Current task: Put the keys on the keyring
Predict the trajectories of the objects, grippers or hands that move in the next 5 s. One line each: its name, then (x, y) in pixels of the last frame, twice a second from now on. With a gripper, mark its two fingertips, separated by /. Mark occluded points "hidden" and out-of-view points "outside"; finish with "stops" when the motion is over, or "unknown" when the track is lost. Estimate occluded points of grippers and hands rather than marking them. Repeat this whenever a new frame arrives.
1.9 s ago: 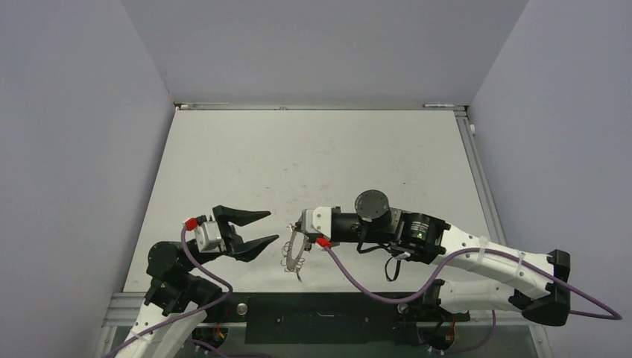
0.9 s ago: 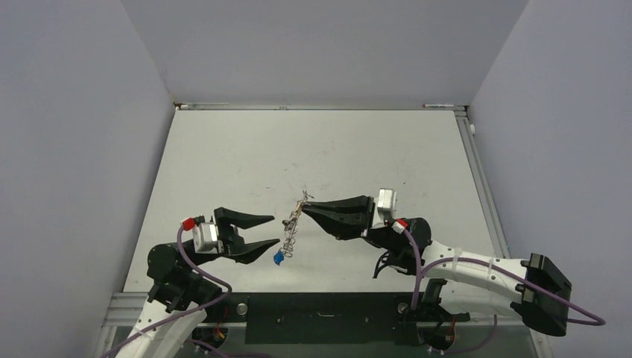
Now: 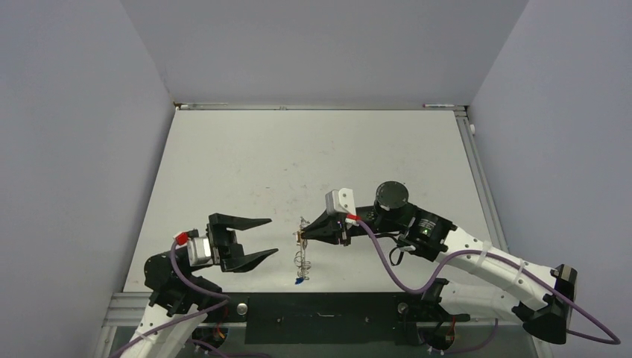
large metal keyring with tagged keys: (302, 249) (299, 251) (301, 251) (299, 254) (297, 258) (299, 255) (298, 255) (291, 253) (299, 256) (298, 257) (291, 256)
robot's left gripper: (270, 220)/(277, 246) (280, 228)/(282, 241) (287, 235)/(288, 245) (292, 241)/(292, 250) (293, 244)/(293, 247) (292, 242)/(292, 245) (290, 236)/(290, 252) (288, 237)/(289, 250) (286, 239)/(287, 247) (286, 235)/(287, 247) (283, 234)/(285, 248)
robot's right gripper: (302, 235)/(301, 231) (300, 237)/(300, 233) (299, 240)/(298, 237) (297, 243)/(296, 240) (296, 248)/(295, 245) (297, 244)/(296, 241) (296, 244)/(296, 240) (290, 243)/(289, 239) (283, 248)/(282, 244) stops

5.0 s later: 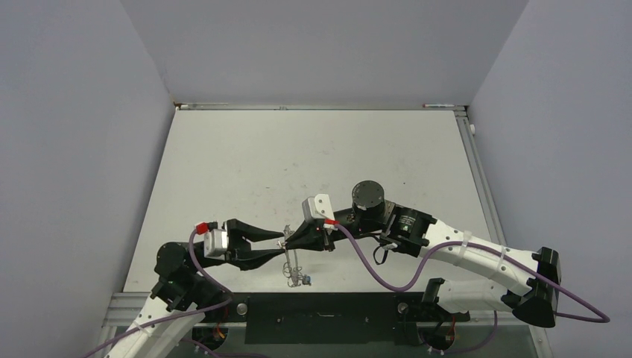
robot's left gripper: (283, 234)/(285, 248) (282, 233)/(284, 245) (284, 240)/(284, 244) (281, 235)/(281, 238) (281, 228)/(282, 231) (283, 228)/(283, 230) (283, 227)/(284, 230) (283, 227)/(284, 229) (283, 227)/(284, 229) (269, 209)/(281, 242) (254, 200)/(272, 232)
robot's right gripper: (285, 247)/(285, 243) (286, 247)/(286, 244) (285, 247)/(284, 244) (284, 250)/(282, 237) (290, 239)/(289, 218) (287, 240)/(286, 226) (286, 233)/(286, 224) (286, 232)/(286, 225) (286, 230)/(286, 225) (293, 236)/(292, 232) (292, 234)/(293, 230)

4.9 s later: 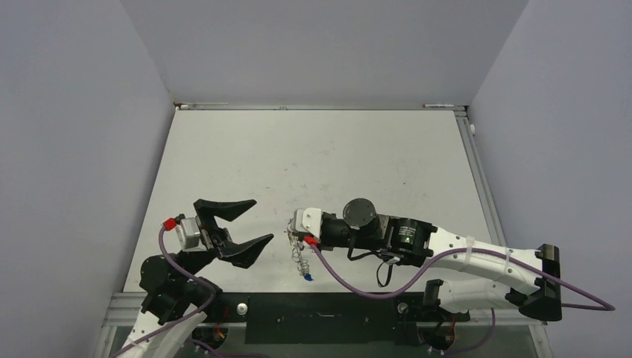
robot's left gripper: (254, 200)/(272, 233) (251, 196)/(269, 230) (267, 205)/(277, 242) (273, 220)/(279, 248) (282, 225)/(285, 244) (288, 230)/(290, 243) (292, 236)/(292, 241) (290, 236)/(291, 238) (288, 232)/(289, 234) stops
robot's right gripper: (292, 233)/(293, 229) (296, 232)/(297, 229) (310, 220)/(311, 216) (299, 227)/(299, 224) (297, 241)/(296, 238) (297, 242)/(297, 239) (297, 241)/(297, 237) (294, 238)/(294, 234) stops

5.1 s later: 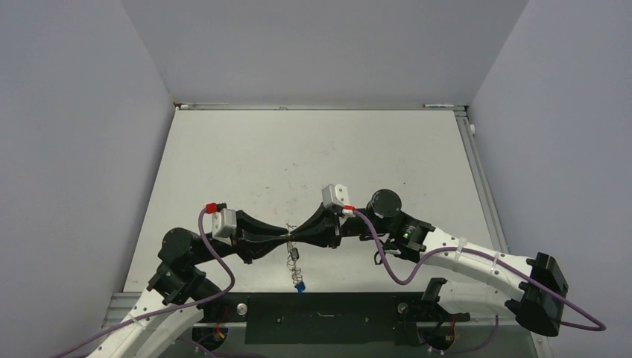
robot's right gripper: (290, 238)/(289, 234) (288, 238)/(288, 234) (294, 235)/(293, 214) (294, 244)/(293, 232) (293, 238)/(293, 225) (292, 235)/(292, 225) (291, 234)/(291, 229) (291, 234)/(291, 230) (293, 234)/(292, 230) (295, 236)/(295, 233) (295, 241)/(294, 237)

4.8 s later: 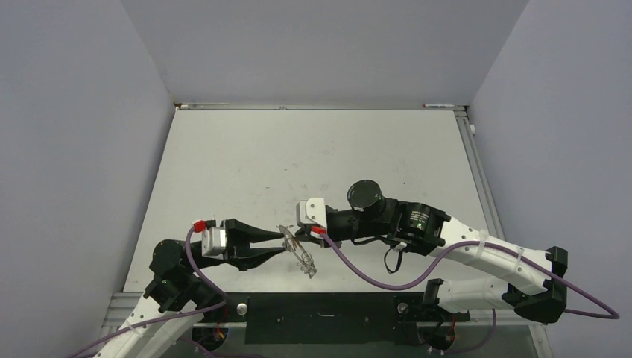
large metal keyring with tagged keys: (298, 250) (300, 252) (298, 254) (296, 253) (296, 250) (298, 246) (296, 240) (291, 238) (286, 234) (286, 237) (292, 237)
robot's left gripper: (283, 235)/(285, 246) (285, 235)/(286, 244) (287, 236)/(288, 241) (286, 237)/(286, 240) (286, 237)/(286, 239) (284, 225)/(288, 246) (283, 221)/(289, 244) (284, 222)/(289, 241) (286, 230)/(287, 233) stops
robot's right gripper: (295, 239)/(295, 235) (295, 242)/(294, 238) (293, 243)/(292, 239) (292, 238)/(292, 234) (291, 234)/(291, 230) (295, 233)/(295, 229) (293, 225)/(294, 221) (287, 224)/(288, 220) stops

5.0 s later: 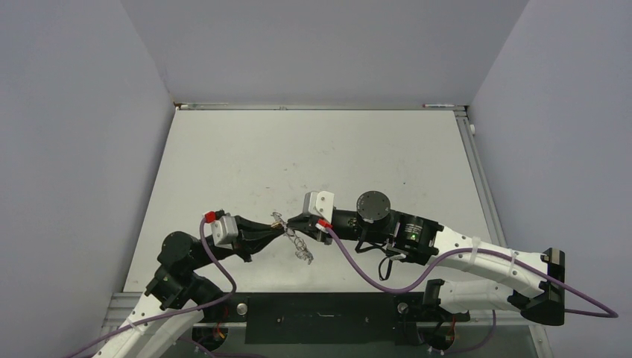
large metal keyring with tagged keys: (292, 237) (289, 236) (284, 231) (283, 225) (283, 224) (287, 228) (293, 225) (297, 211) (299, 202) (283, 213) (276, 252)
robot's left gripper: (283, 227)/(284, 229) (283, 226)/(283, 228) (281, 220)/(282, 222) (279, 215)/(280, 217) (274, 216)/(276, 218) (273, 225)/(274, 227) (283, 230)/(284, 231) (290, 217)/(291, 218) (296, 198)/(297, 198) (275, 209)/(277, 209) (290, 213)/(292, 213)
robot's right gripper: (287, 225)/(287, 221) (287, 228)/(289, 218) (287, 235)/(294, 204) (295, 234)/(306, 205) (306, 224)/(320, 196) (306, 221)/(321, 195) (310, 219)/(327, 194) (314, 217)/(331, 194) (317, 211)/(336, 189) (327, 194)/(348, 180) (328, 191)/(348, 179)

